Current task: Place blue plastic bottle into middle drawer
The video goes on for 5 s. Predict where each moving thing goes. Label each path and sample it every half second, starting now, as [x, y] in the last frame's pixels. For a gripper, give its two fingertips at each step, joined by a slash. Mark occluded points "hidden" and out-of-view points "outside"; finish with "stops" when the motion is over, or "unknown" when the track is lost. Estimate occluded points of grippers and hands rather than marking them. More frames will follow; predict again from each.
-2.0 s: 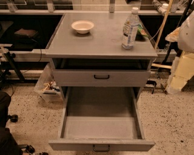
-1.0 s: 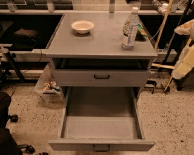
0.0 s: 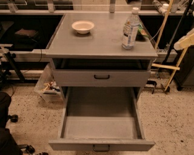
clear plastic bottle with blue label: [131, 30] [131, 30] [131, 30] [131, 30] [131, 30] [130, 30] [130, 30] [129, 30] [134, 33] [145, 36] [147, 44]
robot gripper: [176, 47]/[193, 13] [171, 45]/[189, 13] [157, 42]/[173, 14] [140, 39]/[153, 15] [123, 36]/[133, 17] [123, 34]/[133, 18] [123, 31]/[131, 20] [125, 30]/[131, 20] [131, 32]/[137, 23] [140, 37]/[147, 27] [143, 45]/[149, 35]

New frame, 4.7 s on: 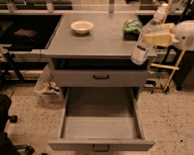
clear plastic bottle with blue label: [148, 37] [146, 48] [145, 58] [140, 67] [136, 73] [129, 79] [120, 90] [115, 97] [115, 101] [116, 108] [119, 117]
robot gripper: [144, 38]/[150, 28] [142, 48]/[149, 38] [141, 58]/[148, 48] [135, 70]/[143, 59] [130, 76]/[138, 64] [124, 82]/[132, 70] [117, 92]/[123, 82] [112, 98]/[119, 90] [112, 102]/[119, 94] [113, 108]/[120, 101] [116, 116]/[124, 110]

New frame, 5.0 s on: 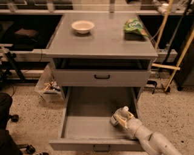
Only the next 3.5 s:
clear plastic bottle with blue label: [119, 117] [119, 116] [118, 116] [119, 115] [120, 112] [121, 109] [125, 117] [126, 124]
robot gripper: [116, 116]/[124, 110] [115, 116]/[124, 110] [115, 116]/[123, 109] [114, 118]/[125, 109] [112, 121]/[129, 107] [110, 120]/[135, 103] [111, 112]/[141, 94] [112, 107]/[145, 89]

